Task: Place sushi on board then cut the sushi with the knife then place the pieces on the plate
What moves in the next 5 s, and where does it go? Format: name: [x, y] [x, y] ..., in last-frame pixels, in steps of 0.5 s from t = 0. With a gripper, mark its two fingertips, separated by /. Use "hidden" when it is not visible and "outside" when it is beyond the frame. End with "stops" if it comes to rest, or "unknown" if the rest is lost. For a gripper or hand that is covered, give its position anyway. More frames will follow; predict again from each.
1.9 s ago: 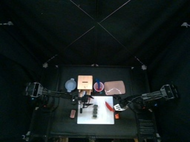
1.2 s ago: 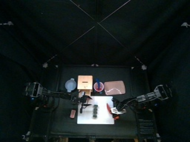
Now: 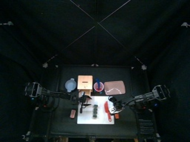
dark green sushi piece: [96, 106] [96, 106] [96, 106] [96, 106] [96, 106] [96, 106] [96, 106] [96, 106] [98, 103] [102, 97] [106, 91]
left gripper: [91, 104]/[92, 99] [92, 103]/[93, 98] [91, 99]/[91, 94] [88, 97]/[88, 92] [85, 94]/[85, 89] [82, 92]/[81, 86] stops
right gripper: [109, 113]/[110, 109] [106, 107]/[104, 103] [100, 106]/[99, 102] [99, 107]/[98, 103] [98, 108]/[97, 103] [96, 109]/[96, 104] [96, 109]/[96, 104] [96, 108]/[96, 105] [98, 105]/[98, 101] [101, 99]/[102, 95] [105, 92]/[106, 89]

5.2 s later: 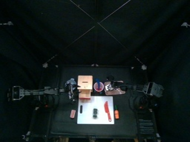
right gripper: [107, 90]/[107, 87] [105, 95]/[105, 92] [103, 101]/[102, 97] [99, 109]/[98, 105] [96, 110]/[96, 106] [95, 111]/[95, 107] [95, 112]/[95, 107] [95, 112]/[95, 108] [95, 112]/[95, 108] [95, 112]/[95, 109] [99, 107]/[99, 104]

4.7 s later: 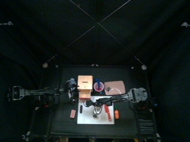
right gripper: [95, 112]/[95, 109] [102, 104]/[102, 101] [108, 96]/[108, 93] [112, 90]/[111, 87] [111, 89]/[111, 86] [110, 89]/[110, 86] [110, 89]/[110, 85] [113, 89]/[112, 85] [105, 102]/[104, 98] [96, 111]/[96, 107] [94, 114]/[94, 110]

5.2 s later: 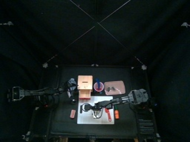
dark green sushi piece: [95, 113] hidden hidden hidden hidden [117, 89] [115, 88] [116, 87] [117, 87] stops
right gripper: [94, 115]/[94, 111] [94, 115]/[95, 111] [95, 115]/[95, 111] [102, 106]/[101, 103] [113, 97]/[112, 94] [116, 90]/[115, 87] [114, 90]/[114, 86] [113, 91]/[113, 87] [110, 98]/[109, 95] [107, 106]/[105, 102] [102, 110]/[101, 107]

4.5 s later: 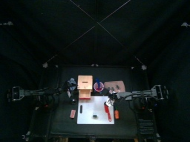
dark green sushi piece: [95, 117] [95, 117] [95, 117] [95, 117] hidden hidden hidden [120, 87] [120, 87] hidden hidden
right gripper: [107, 106]/[105, 102] [102, 110]/[101, 107] [98, 115]/[98, 111] [94, 118]/[94, 115] [98, 115]/[98, 112] [110, 101]/[109, 98] [119, 94]/[118, 91] [119, 89]/[118, 86] [119, 89]/[117, 85] [114, 93]/[112, 88] [104, 98]/[103, 92]

